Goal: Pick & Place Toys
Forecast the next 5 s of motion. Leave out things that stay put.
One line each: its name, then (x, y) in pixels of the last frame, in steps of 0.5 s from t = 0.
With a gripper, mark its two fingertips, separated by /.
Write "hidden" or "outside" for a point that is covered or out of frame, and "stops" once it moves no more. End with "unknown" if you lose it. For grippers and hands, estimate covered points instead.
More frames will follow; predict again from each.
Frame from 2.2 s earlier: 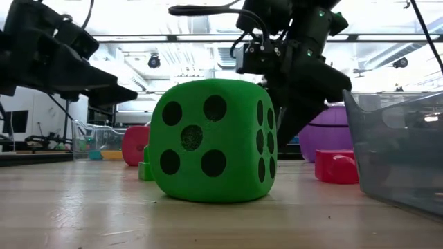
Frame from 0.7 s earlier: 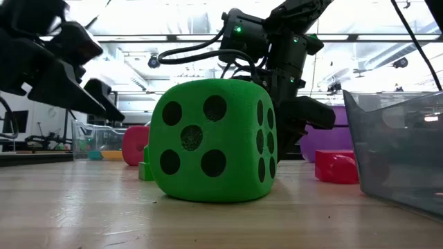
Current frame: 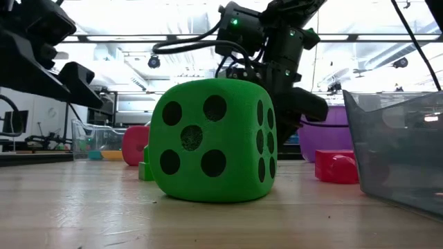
small teal block: hidden hidden hidden (173, 81) (151, 49) (147, 81) hidden hidden hidden hidden hidden
green toy block: (155, 163) (155, 163) (155, 163) (145, 164) (140, 164) stops
robot's left gripper: (101, 105)/(67, 98) (95, 108)/(58, 100) (94, 107)/(59, 97) (94, 98)/(57, 86) (99, 86)/(61, 73) (100, 87)/(64, 73) (100, 87)/(65, 74) (100, 87)/(65, 74) (103, 87)/(71, 74) (102, 91)/(70, 79) (102, 91)/(70, 79)
robot's right gripper: (261, 171)/(247, 165) (263, 172)/(246, 165) (257, 177)/(249, 174) (213, 134)/(210, 132) (151, 61)/(154, 63) (151, 83)/(155, 85) (143, 111)/(148, 112) (145, 108)/(159, 111) (131, 74)/(145, 82) (137, 30)/(148, 44) (191, 55)/(197, 66)

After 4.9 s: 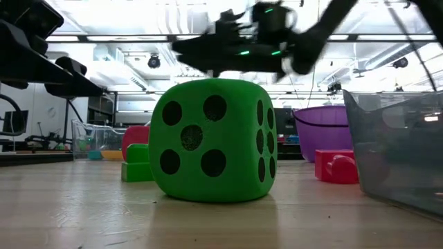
green two-stud block: hidden hidden hidden hidden hidden hidden hidden hidden hidden (181, 44) (172, 26)
robot's left gripper: (102, 92)/(70, 80) (112, 71)/(86, 57) (131, 77)/(118, 64) (137, 94)/(125, 83) (137, 93)/(125, 83) (137, 93)/(125, 82) (137, 93)/(125, 82) (137, 93)/(125, 82) (141, 80)/(129, 65) (153, 39)/(142, 20) (161, 28)/(152, 6)
robot's right gripper: (173, 51)/(180, 62) (258, 93)/(258, 98) (279, 118)/(271, 121) (259, 141)/(258, 137) (265, 158)/(268, 151) (267, 171)/(270, 163) (265, 169)/(267, 164) (265, 167)/(266, 165) (231, 139)/(232, 138) (187, 59)/(189, 63) (177, 41)/(179, 47)

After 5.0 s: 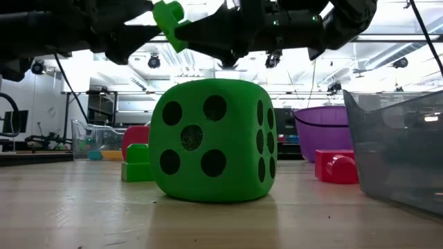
green two-stud block: (172, 26) (172, 21) (171, 21) (171, 26) (152, 48) (156, 85) (136, 110) (134, 129) (125, 147) stops
robot's left gripper: (161, 28)/(152, 6) (178, 15)/outside (178, 12)/(176, 4) (175, 17)/(172, 10) (159, 41)/(159, 38) (161, 79)/(165, 77) (138, 106)/(144, 105) (131, 122)/(145, 121) (146, 103)/(156, 94) (164, 72)/(159, 62) (159, 72)/(155, 64)
robot's right gripper: (177, 41)/(179, 47) (173, 33)/(174, 40) (173, 33)/(174, 39) (175, 56)/(177, 67) (191, 104)/(192, 108) (185, 43)/(181, 57) (207, 47)/(202, 60) (208, 47)/(204, 61) (209, 48)/(204, 62) (258, 102)/(245, 112) (336, 132)/(312, 143)

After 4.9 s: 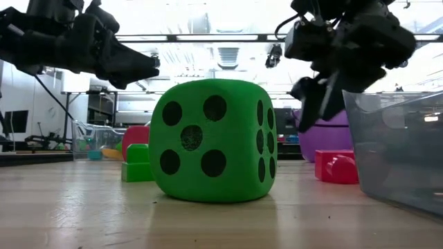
red two-stud block: (347, 167) (346, 167) (331, 166) (321, 164) (292, 133) (239, 78) (190, 26) (185, 21) (180, 21) (176, 21) (176, 28)
robot's left gripper: (159, 72)/(155, 64) (159, 73)/(156, 65) (159, 74)/(156, 66) (159, 75)/(156, 67) (159, 76)/(155, 69) (158, 69)/(150, 60) (158, 56)/(145, 39) (163, 29)/(144, 4) (187, 24)/(173, 3) (183, 10)/outside (183, 14)/(176, 4)
robot's right gripper: (325, 128)/(303, 138) (357, 160)/(328, 167) (332, 172)/(309, 170) (323, 171)/(314, 170) (305, 152)/(302, 151) (218, 62)/(218, 63) (195, 32)/(195, 33) (187, 21)/(188, 23) (181, 27)/(182, 29) (181, 25)/(181, 27) (180, 28)/(182, 32)

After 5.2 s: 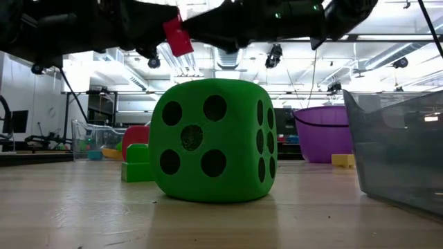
red two-stud block: (176, 33) (169, 50) (150, 83) (138, 101) hidden hidden hidden hidden hidden hidden hidden
robot's left gripper: (183, 19)/(177, 11) (178, 40)/(174, 35) (159, 78)/(163, 76) (138, 110)/(145, 108) (141, 128)/(154, 124) (156, 97)/(165, 84) (174, 63)/(165, 44) (166, 68)/(154, 53) (169, 66)/(161, 57) (166, 77)/(158, 67) (167, 74)/(158, 65)
robot's right gripper: (183, 35)/(185, 41) (230, 24)/(228, 33) (251, 41)/(245, 51) (251, 40)/(245, 50) (250, 43)/(244, 53) (249, 55)/(243, 65) (249, 118)/(251, 118) (318, 140)/(316, 136) (346, 144)/(344, 142) (352, 157)/(351, 153) (345, 169)/(343, 167)

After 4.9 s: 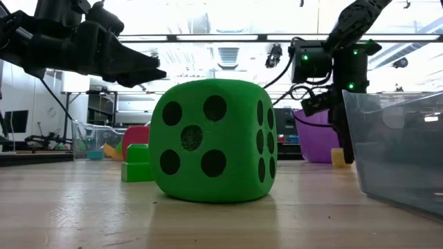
small yellow block: (341, 158) (336, 158) (340, 159) hidden hidden (193, 45) (190, 46) hidden hidden (186, 44) (179, 63)
robot's left gripper: (167, 74)/(158, 65) (167, 73)/(158, 63) (167, 72)/(159, 62) (167, 70)/(157, 59) (180, 55)/(171, 37) (203, 56)/(199, 35) (200, 50)/(198, 42) (200, 49)/(199, 44) (200, 51)/(198, 47) (195, 57)/(194, 53) (194, 77)/(194, 73)
robot's right gripper: (352, 169)/(349, 166) (334, 168)/(332, 166) (335, 174)/(333, 173) (247, 115)/(247, 117) (200, 49)/(201, 51) (182, 43)/(182, 46) (180, 35)/(181, 37) (180, 36)/(180, 39) (179, 37)/(180, 43) (202, 0)/(201, 10) (252, 37)/(250, 44)

